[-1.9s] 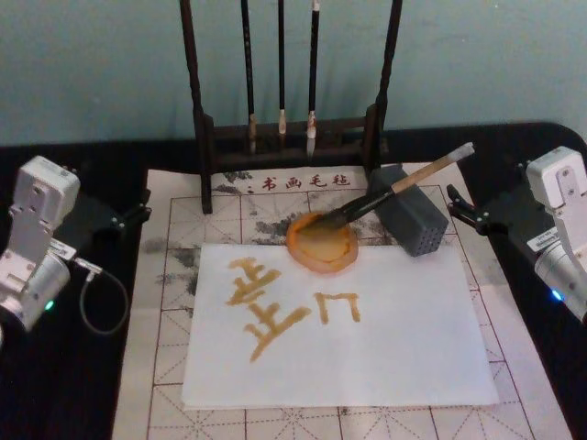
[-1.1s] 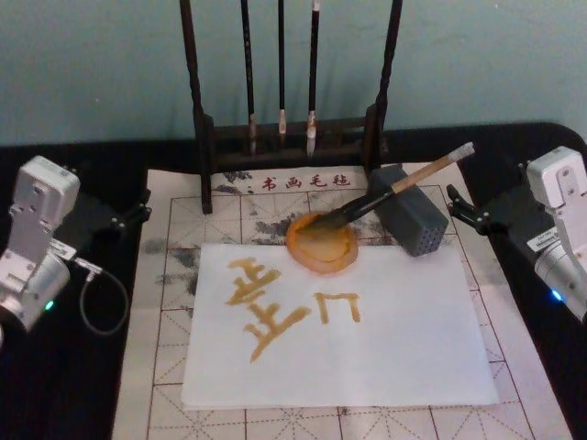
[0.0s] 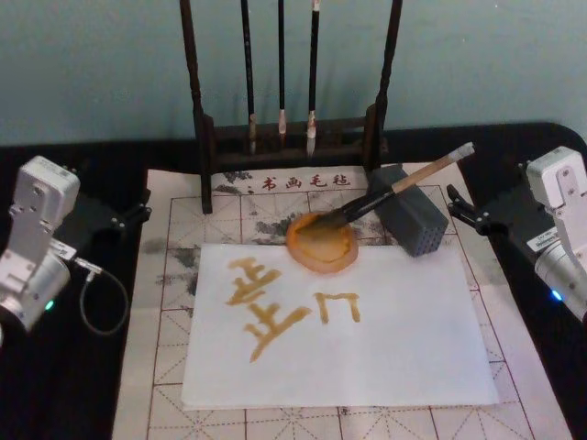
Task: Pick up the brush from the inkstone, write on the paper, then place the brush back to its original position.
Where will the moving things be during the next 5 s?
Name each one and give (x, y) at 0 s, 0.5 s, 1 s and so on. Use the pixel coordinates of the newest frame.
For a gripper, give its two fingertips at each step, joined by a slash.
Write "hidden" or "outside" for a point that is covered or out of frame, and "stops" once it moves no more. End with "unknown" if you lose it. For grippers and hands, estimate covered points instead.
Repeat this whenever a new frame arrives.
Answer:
robot's right gripper: (452, 187)/(505, 157) (452, 188)/(505, 158) (448, 193)/(500, 171) (443, 186)/(490, 185) (438, 174)/(476, 191) (428, 158)/(459, 184) (413, 148)/(441, 177) (408, 139)/(436, 170) (410, 135)/(436, 167) (406, 136)/(432, 168) (404, 137)/(431, 169)

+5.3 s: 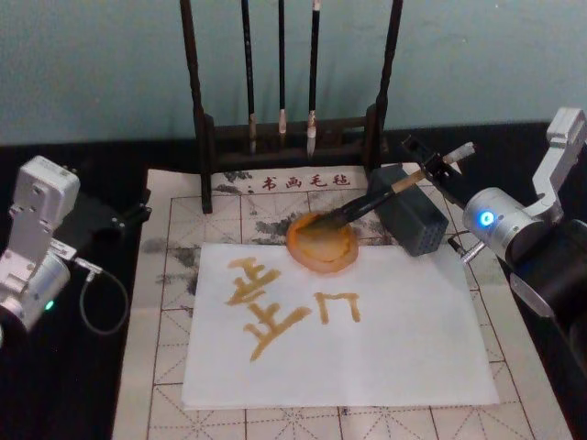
large calligraphy brush with wooden handle: (380, 195) (380, 195) (380, 196) (386, 203) (388, 205) (387, 200) (387, 187) (388, 171) (397, 171) (408, 166) (411, 162)
robot's right gripper: (404, 137)/(431, 168) (408, 142)/(425, 163) (415, 150)/(421, 157) (418, 153)/(420, 155) (419, 154)/(420, 155) (418, 148)/(419, 149) (415, 123)/(417, 124) (417, 108)/(418, 109) (425, 108)/(427, 108) (435, 103)/(437, 104) (438, 91)/(440, 92)

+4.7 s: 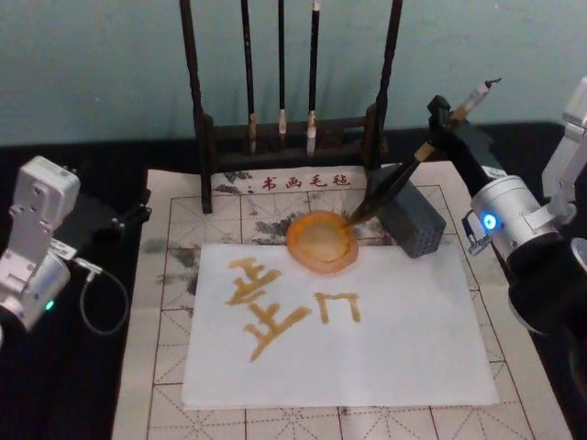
large calligraphy brush with wooden handle: (412, 163) (411, 161) (402, 193) (388, 234) (374, 246) (366, 245) (363, 245) (365, 247) (374, 248) (383, 248) (391, 248)
robot's right gripper: (439, 99)/(441, 99) (431, 91)/(433, 91) (409, 120)/(411, 119) (383, 170)/(385, 168) (366, 183)/(368, 181) (357, 183)/(359, 181) (354, 183)/(355, 182) (355, 186)/(357, 184) (365, 188)/(367, 187) (375, 189)/(377, 187) (382, 186)/(384, 184)

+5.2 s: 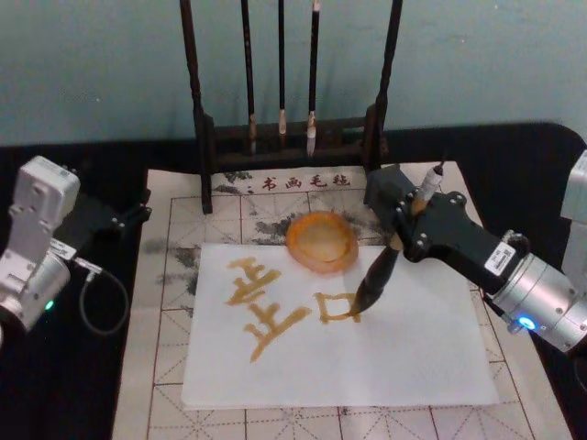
large calligraphy brush with wooden handle: (393, 247) (399, 247) (408, 217) (409, 182) (404, 154) (393, 166) (389, 175) (387, 187) (383, 190) stops
robot's right gripper: (384, 187)/(386, 185) (391, 186)/(393, 184) (403, 160)/(405, 159) (423, 96)/(425, 96) (418, 87)/(420, 87) (418, 104)/(420, 105) (422, 121)/(423, 123) (422, 133)/(423, 135) (418, 138)/(420, 140) stops

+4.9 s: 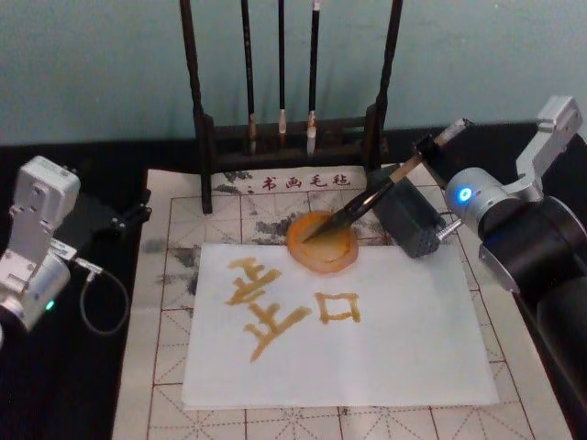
robot's right gripper: (416, 139)/(418, 141) (416, 142)/(417, 144) (416, 142)/(418, 144) (410, 135)/(421, 149) (404, 126)/(426, 157) (403, 123)/(429, 160) (417, 134)/(441, 172) (435, 155)/(465, 186) (420, 178)/(462, 185) (404, 210)/(452, 196) (393, 231)/(441, 206)

